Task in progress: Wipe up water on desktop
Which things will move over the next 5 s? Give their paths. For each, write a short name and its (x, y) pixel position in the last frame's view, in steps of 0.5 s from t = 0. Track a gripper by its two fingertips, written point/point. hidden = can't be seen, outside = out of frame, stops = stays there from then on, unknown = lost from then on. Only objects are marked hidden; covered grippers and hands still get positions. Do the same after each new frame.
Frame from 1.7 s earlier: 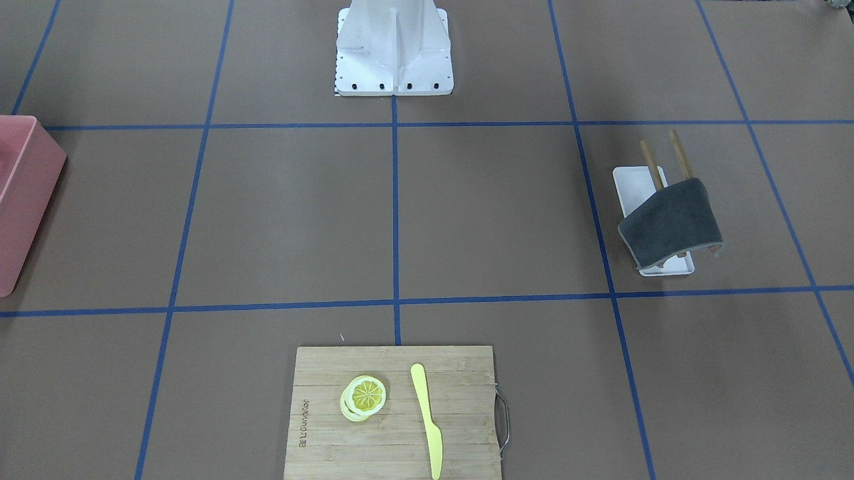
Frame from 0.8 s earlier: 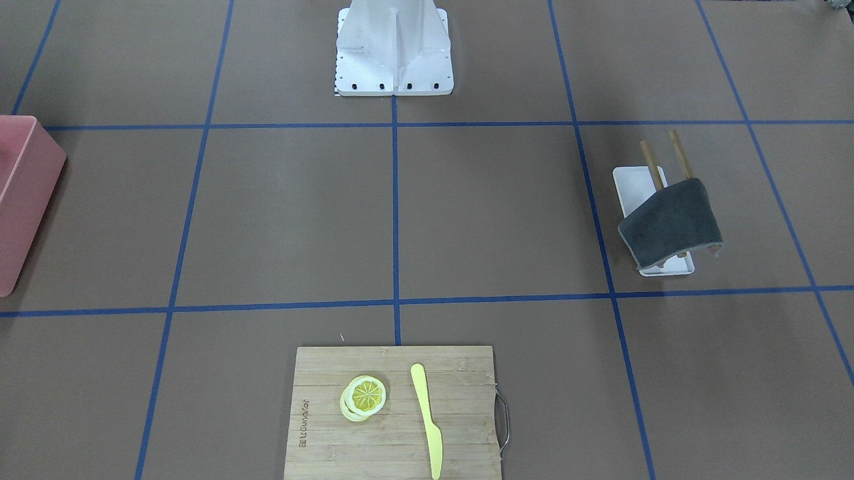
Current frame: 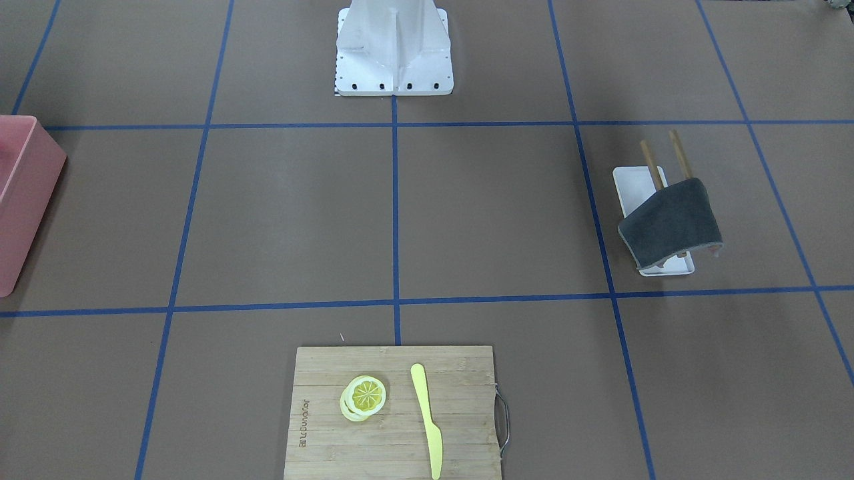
robot's left gripper: outside outside outside outside outside outside outside outside/(852, 188) (810, 199)/(770, 202) (749, 204)/(712, 207) (728, 206)/(695, 209)

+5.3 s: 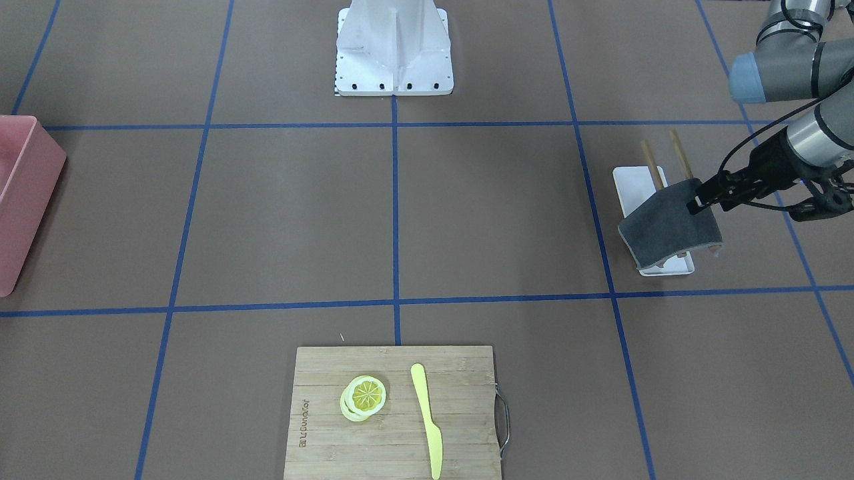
dark grey cloth: (670, 224) (670, 224) (681, 218) (693, 212) (705, 205) (665, 215) (616, 228) (536, 216) (479, 200) (434, 185) (398, 176)
robot's left gripper: (721, 207)/(690, 210) (714, 208)/(693, 210) (705, 209)/(701, 209) (701, 198)/(700, 198) (732, 186)/(731, 186) (709, 199)/(709, 199) (637, 213)/(636, 214) (552, 202)/(551, 204) (477, 181)/(476, 182) (432, 175)/(431, 176) (399, 163)/(398, 164)
robot's right gripper: outside outside outside outside outside outside outside (131, 166)/(76, 210) (267, 143)/(226, 192) (358, 123)/(326, 167) (373, 119)/(343, 161)

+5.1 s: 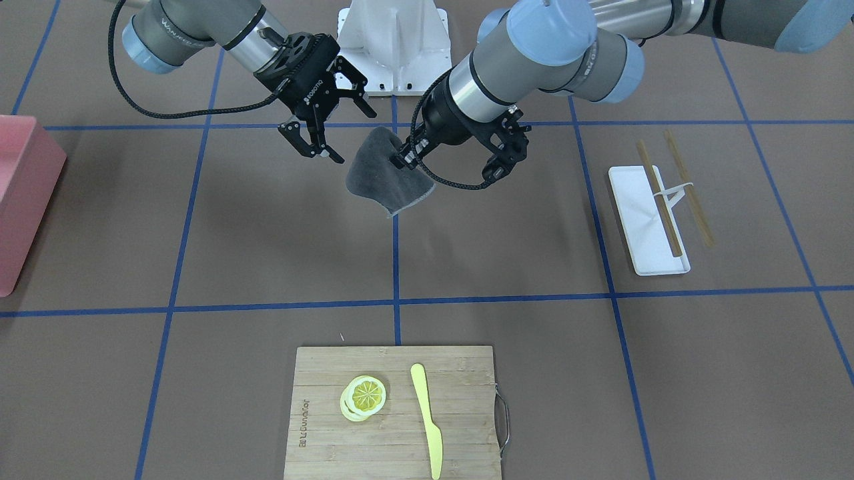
dark grey cloth: (388, 173) (385, 169) (383, 165) (369, 167) (320, 194) (270, 220) (209, 246) (106, 267) (135, 252) (164, 237) (214, 204)
robot's left gripper: (395, 159)/(394, 160) (389, 151)/(388, 153) (388, 150)/(387, 151) (390, 151)/(389, 152) (399, 152)/(392, 158) (486, 173)/(450, 192) (585, 218)/(545, 225) (691, 234)/(643, 227) (755, 241)/(701, 230) (781, 234)/(728, 228) (799, 237)/(746, 234)
robot's right gripper: (374, 119)/(344, 161) (374, 122)/(345, 161) (372, 133)/(355, 156) (364, 145)/(363, 147) (363, 146)/(362, 147) (309, 180)/(309, 181) (194, 223)/(193, 224) (72, 248)/(71, 249) (64, 251)/(62, 252) (155, 227)/(154, 228) (246, 183)/(245, 184)

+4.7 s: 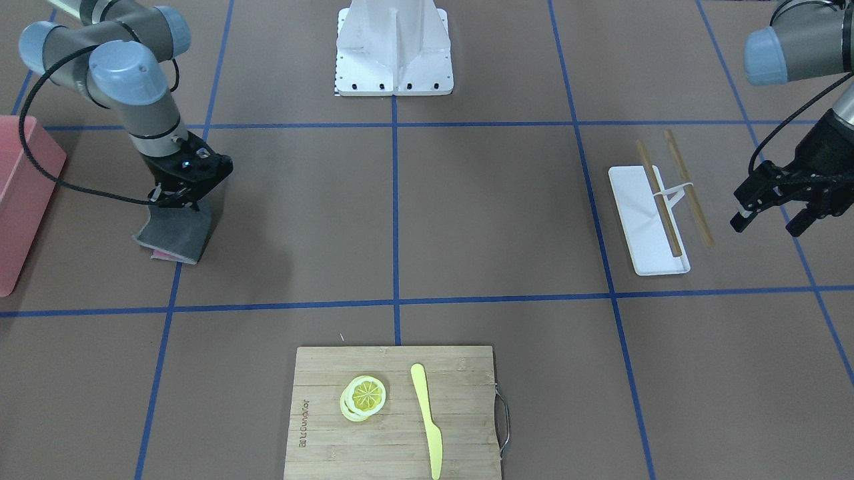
dark grey cloth: (176, 231) (242, 184) (232, 200) (214, 225) (201, 255) (195, 264) (210, 222) (225, 179) (231, 176) (230, 209) (227, 241)
robot's left gripper: (789, 233)/(736, 228) (801, 238)/(748, 235) (799, 238)/(746, 235) (797, 238)/(743, 236) (796, 239)/(743, 237) (797, 239)/(745, 238) (800, 241)/(748, 240) stops
robot's right gripper: (199, 209)/(198, 210) (269, 163)/(268, 164) (267, 170)/(267, 171) (220, 234)/(219, 235) (186, 279)/(185, 280) (197, 268)/(196, 269) (221, 191)/(220, 192) (242, 144)/(241, 145) (271, 178)/(270, 179) (242, 238)/(241, 239) (218, 274)/(217, 274)

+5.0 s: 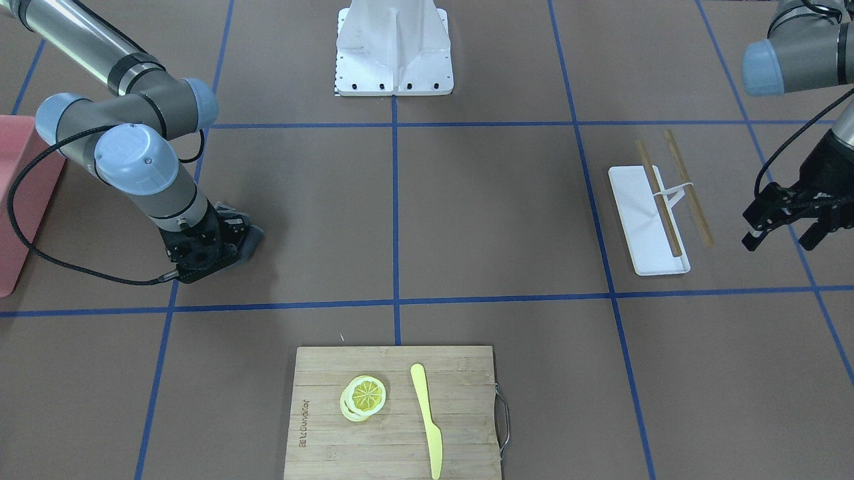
dark grey cloth: (228, 241) (181, 233) (133, 225) (37, 194) hidden hidden (1, 175) stops
robot's left gripper: (802, 247)/(749, 247) (803, 247)/(750, 247) (804, 247)/(751, 247) (803, 247)/(750, 247) (802, 245)/(750, 246) (801, 245)/(749, 245) (797, 244)/(744, 245) (811, 233)/(757, 233) outside/(822, 204) outside outside
robot's right gripper: (218, 273)/(217, 273) (190, 292)/(189, 292) (124, 218)/(123, 219) outside outside outside outside outside outside outside outside

